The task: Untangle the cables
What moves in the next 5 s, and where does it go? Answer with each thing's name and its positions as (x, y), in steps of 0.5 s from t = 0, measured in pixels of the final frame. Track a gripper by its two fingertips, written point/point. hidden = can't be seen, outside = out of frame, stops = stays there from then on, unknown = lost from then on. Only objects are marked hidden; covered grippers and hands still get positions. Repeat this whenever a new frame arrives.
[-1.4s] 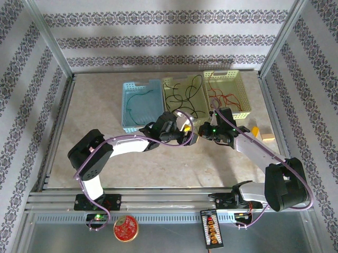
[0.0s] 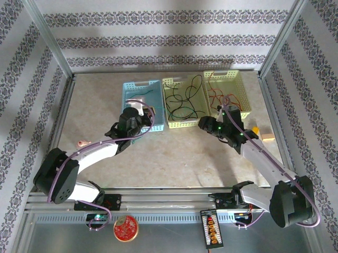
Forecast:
green cable: (174, 112) (143, 97) (140, 102) (140, 104) stops
green cable: (136, 137) (136, 137) (136, 137) (136, 137) (137, 138) (137, 139) (145, 139) (158, 137) (161, 126) (159, 109) (148, 99)
robot's left gripper: (153, 108)/(153, 108) (128, 95)/(128, 95) (122, 104)/(137, 98) (115, 124)/(130, 119) (119, 142)/(132, 138) (126, 141)/(130, 140) (144, 142)/(144, 142) (159, 135)/(159, 135) (155, 131)/(155, 131) (153, 121)/(153, 121) (133, 103)/(138, 101)
robot's right gripper: (199, 122)/(206, 125) (196, 123)/(203, 126) (196, 124)/(203, 127) (195, 126)/(202, 130) (192, 126)/(200, 129) (192, 126)/(200, 129) (178, 132)/(185, 133) (163, 134)/(165, 133) (182, 127)/(182, 127) (189, 121)/(196, 122) (191, 121)/(198, 123)

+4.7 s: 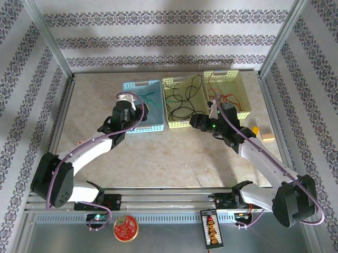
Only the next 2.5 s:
green cable: (157, 102) (149, 103) (149, 108) stops
robot's left gripper: (146, 106)/(146, 106) (129, 104)/(138, 100) (102, 112)/(120, 104) (82, 129)/(101, 122) (86, 127)/(105, 124) (92, 121)/(111, 119)
robot's right gripper: (190, 119)/(197, 121) (194, 121)/(201, 123) (220, 118)/(237, 122) (228, 125)/(247, 130) (221, 118)/(240, 120) (221, 116)/(239, 118)

